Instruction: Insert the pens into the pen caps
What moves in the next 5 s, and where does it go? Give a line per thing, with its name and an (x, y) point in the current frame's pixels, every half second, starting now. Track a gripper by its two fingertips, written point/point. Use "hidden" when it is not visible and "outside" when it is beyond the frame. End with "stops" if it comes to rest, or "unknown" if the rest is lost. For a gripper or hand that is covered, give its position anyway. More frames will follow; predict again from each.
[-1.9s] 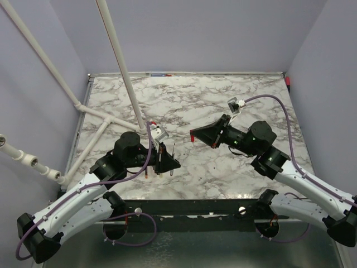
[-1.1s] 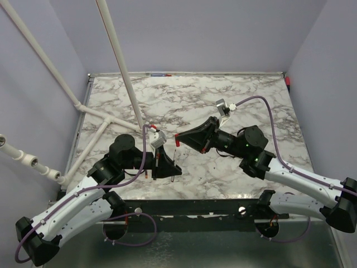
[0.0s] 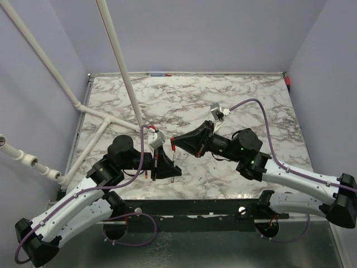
red pen cap: (173, 143) (173, 147) (173, 150) (173, 150) (172, 149) (171, 149) (171, 149) (171, 149) (173, 153) (176, 150) (176, 150)
robot's left gripper: (182, 172)/(182, 173) (181, 172)/(182, 173) (181, 173)/(181, 173) (181, 171)/(181, 171) (181, 168)/(181, 169) (179, 167)/(180, 167) stops
robot's right gripper: (172, 139)/(172, 139) (173, 142)/(173, 142) (173, 146)/(173, 146) (173, 147)/(174, 146) (176, 148)/(179, 141) (167, 140)/(172, 133) (163, 143)/(167, 139) (164, 142)/(165, 142) (168, 146)/(168, 146) (170, 144)/(171, 143) (170, 144)/(170, 144)

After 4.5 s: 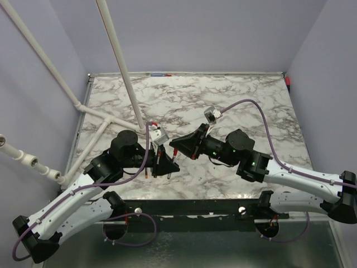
white pen: (172, 164) (171, 164) (171, 164) (172, 164) (172, 167) (170, 161) (172, 158) (172, 155) (170, 157) (169, 161) (170, 164)
red pen cap: (176, 150) (176, 150) (176, 150) (177, 149) (176, 153) (173, 148) (175, 144) (176, 141) hidden hidden (170, 152)
robot's left gripper: (179, 166)/(180, 167) (178, 166)/(178, 167) (178, 165)/(178, 165) (179, 165)/(179, 166) (179, 169)/(179, 170) (179, 165)/(179, 166) (180, 162)/(180, 162) (178, 158)/(179, 158) (173, 159)/(173, 159) (169, 164)/(170, 164) (167, 165)/(170, 165)
robot's right gripper: (170, 144)/(171, 143) (170, 144)/(170, 144) (170, 143)/(171, 143) (172, 143)/(172, 142) (172, 145)/(172, 145) (172, 144)/(175, 142) (194, 133)/(202, 130) (205, 146)/(214, 144) (207, 155)/(216, 153) (208, 157)/(217, 156) (207, 159)/(216, 157)

